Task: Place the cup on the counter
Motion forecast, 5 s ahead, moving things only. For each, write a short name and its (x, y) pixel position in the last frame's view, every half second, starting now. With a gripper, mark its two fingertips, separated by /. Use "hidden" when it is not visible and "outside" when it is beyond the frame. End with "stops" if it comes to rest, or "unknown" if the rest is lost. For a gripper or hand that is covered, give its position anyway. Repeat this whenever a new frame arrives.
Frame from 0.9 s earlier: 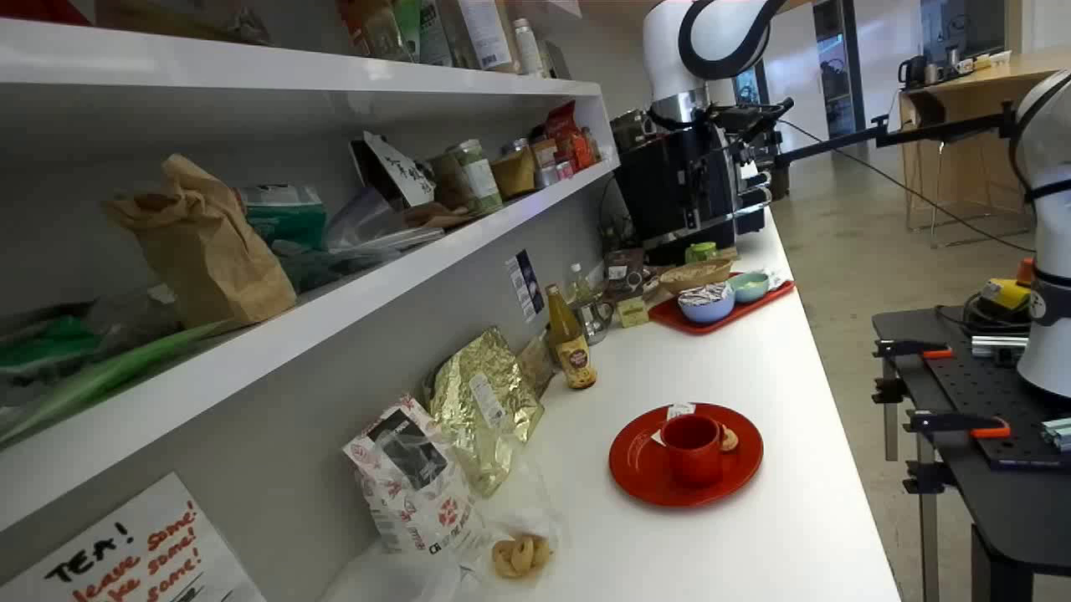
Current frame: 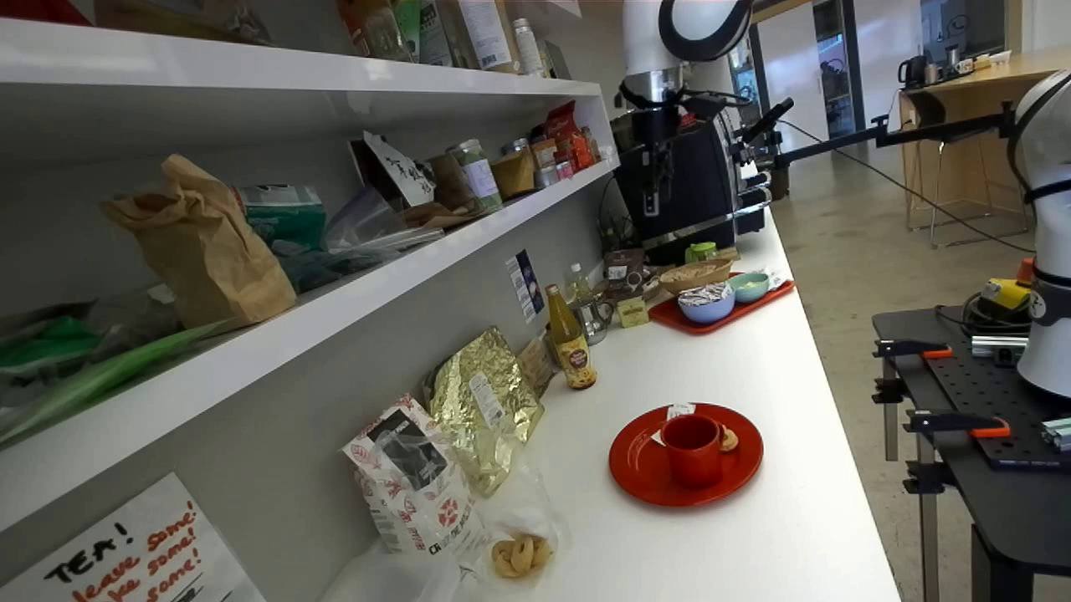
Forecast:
red cup: (693, 450) (693, 450) (693, 450) (693, 450) (693, 450) (693, 450) (693, 450) (693, 450) (684, 446) (673, 438) (637, 430)
black robot gripper: (651, 216)/(659, 204) (644, 278)/(649, 261) (636, 340)/(639, 318) (660, 381)/(657, 358) (683, 404)/(675, 382) (687, 418)/(679, 398) (687, 428)/(679, 411) (686, 439)/(679, 424) (677, 429)/(675, 424) (666, 421)/(664, 416) (630, 412)/(628, 407)

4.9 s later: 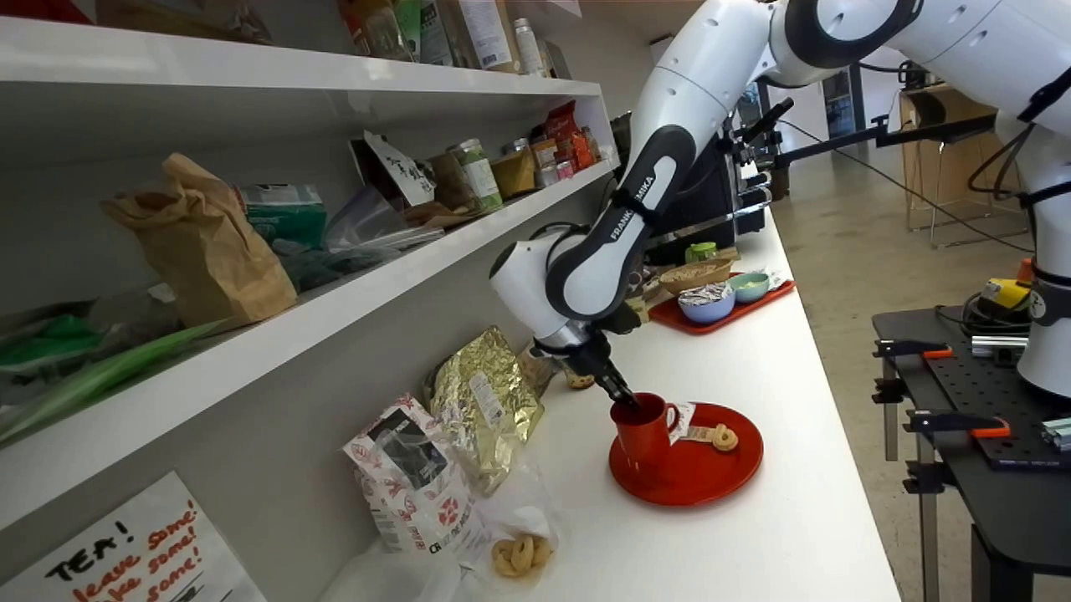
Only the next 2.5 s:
red cup: (643, 430) (611, 445) (630, 510) (646, 549) stops
black robot gripper: (636, 411)/(634, 406) (602, 426)/(600, 421) (616, 485)/(615, 480) (627, 528)/(625, 520) (622, 534)/(623, 523) (617, 541)/(620, 525)

